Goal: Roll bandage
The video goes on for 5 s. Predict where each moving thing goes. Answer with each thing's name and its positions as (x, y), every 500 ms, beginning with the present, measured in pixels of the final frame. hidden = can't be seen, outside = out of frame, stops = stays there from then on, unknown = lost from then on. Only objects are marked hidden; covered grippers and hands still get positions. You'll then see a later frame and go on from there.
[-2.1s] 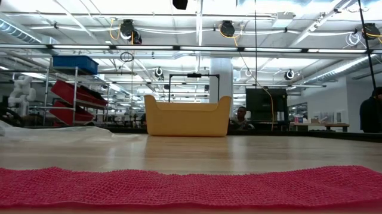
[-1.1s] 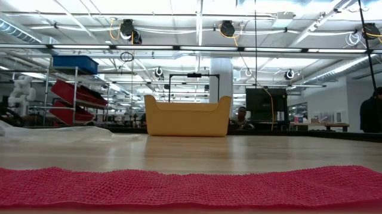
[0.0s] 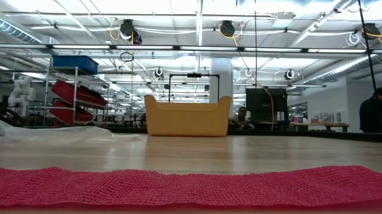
green bandage: hidden hidden hidden hidden hidden hidden (235, 5) (261, 2) hidden hidden hidden

